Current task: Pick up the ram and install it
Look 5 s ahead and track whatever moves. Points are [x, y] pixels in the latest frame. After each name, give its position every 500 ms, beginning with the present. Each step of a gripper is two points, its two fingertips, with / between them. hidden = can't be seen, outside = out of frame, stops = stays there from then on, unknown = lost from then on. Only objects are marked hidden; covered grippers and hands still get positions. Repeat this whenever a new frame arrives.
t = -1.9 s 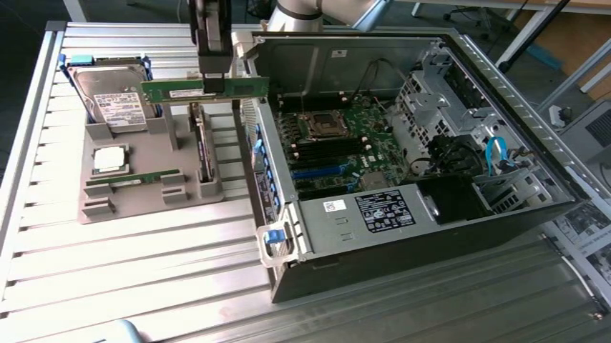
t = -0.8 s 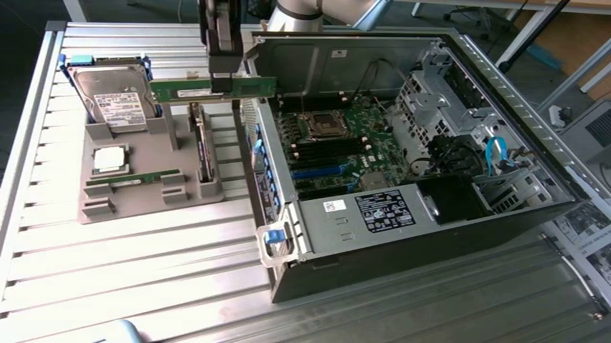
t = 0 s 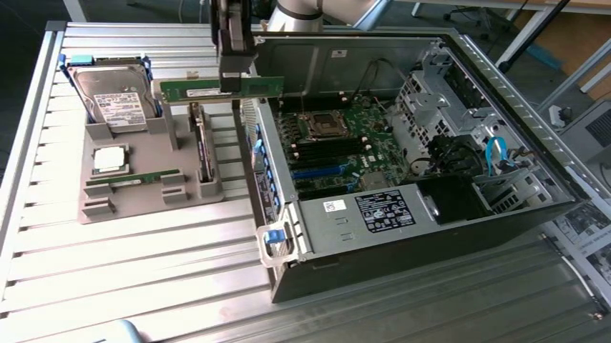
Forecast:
green RAM stick: [222, 90] [228, 89] [233, 89] [239, 89] [244, 89] [248, 89] [254, 88] [258, 88] [263, 88] [268, 87] [274, 87]
gripper: [230, 84]/[230, 86] [236, 83]/[236, 85] [241, 83]/[241, 85] [246, 83]/[246, 85] [251, 83]/[252, 85] [256, 82]/[256, 84] [260, 82]/[261, 84] [265, 82]/[265, 84] [269, 82]/[270, 84] [275, 82]/[275, 84] [280, 81]/[281, 83]

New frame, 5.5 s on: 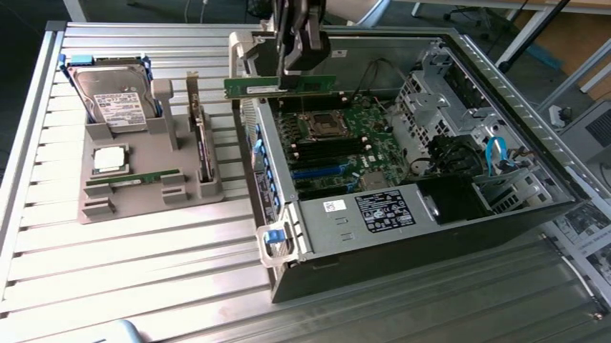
green RAM stick: [280, 87] [286, 86] [292, 86] [297, 86] [303, 86] [309, 86] [315, 86] [322, 85] [329, 85] [335, 84] [341, 84]
gripper: [285, 81]/[286, 83] [291, 81]/[292, 83] [297, 81]/[298, 83] [303, 80]/[304, 82] [309, 80]/[309, 82] [314, 80]/[315, 82] [320, 80]/[321, 82] [327, 80]/[328, 81] [335, 79]/[335, 81] [341, 79]/[342, 81] [347, 79]/[348, 80]

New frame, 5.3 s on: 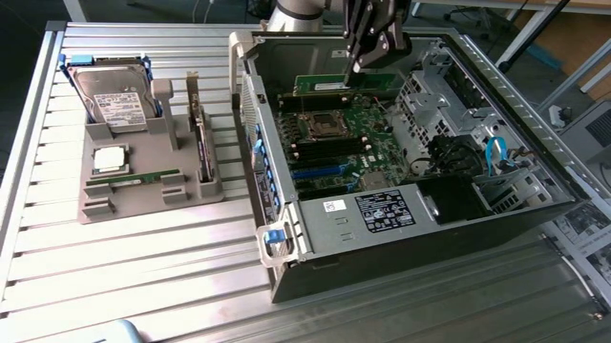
green RAM stick: [345, 84] [349, 84] [354, 83] [359, 83] [363, 83] [368, 83] [377, 83] [383, 82] [388, 82] [392, 82] [399, 82]
gripper: [350, 79]/[351, 80] [354, 78]/[355, 80] [359, 78]/[360, 80] [363, 78]/[364, 80] [367, 78]/[368, 80] [372, 78]/[372, 79] [381, 77]/[382, 79] [387, 77]/[389, 79] [392, 77]/[393, 78] [397, 77]/[398, 78] [403, 76]/[404, 78]

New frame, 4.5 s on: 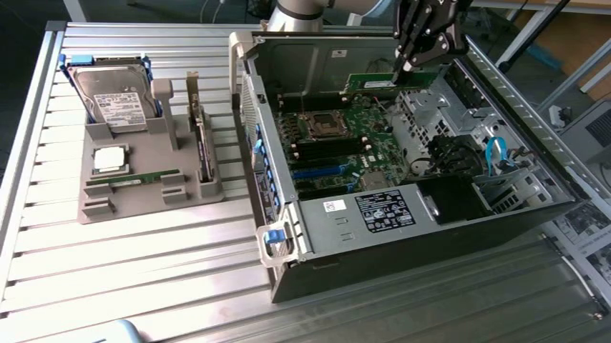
green RAM stick: [392, 82] [399, 82] [405, 81] [412, 81] [418, 81] stops
gripper: [397, 77]/[398, 78] [403, 76]/[404, 78] [411, 76]/[412, 78] [419, 76]/[420, 77] [424, 75]/[425, 77] stops

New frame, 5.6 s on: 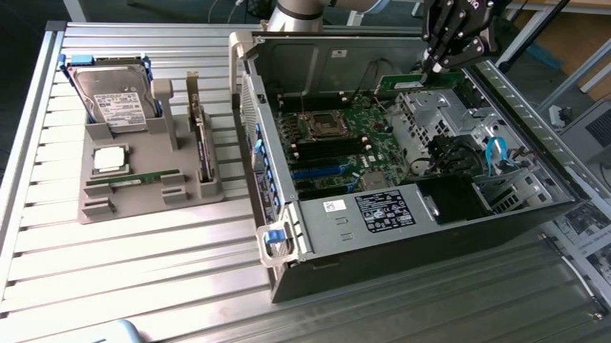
green RAM stick: [419, 83] [419, 84] [418, 86] [417, 87] [416, 88] [416, 89] [415, 90] [414, 91] [413, 93] stops
gripper: [425, 77]/[426, 78] [424, 78]/[425, 80] [423, 79]/[425, 81] [423, 81]/[424, 82] [422, 82]/[423, 83] [421, 83]/[422, 85] [420, 85]/[421, 86] [419, 86]/[420, 88] [418, 88]/[419, 89] stops

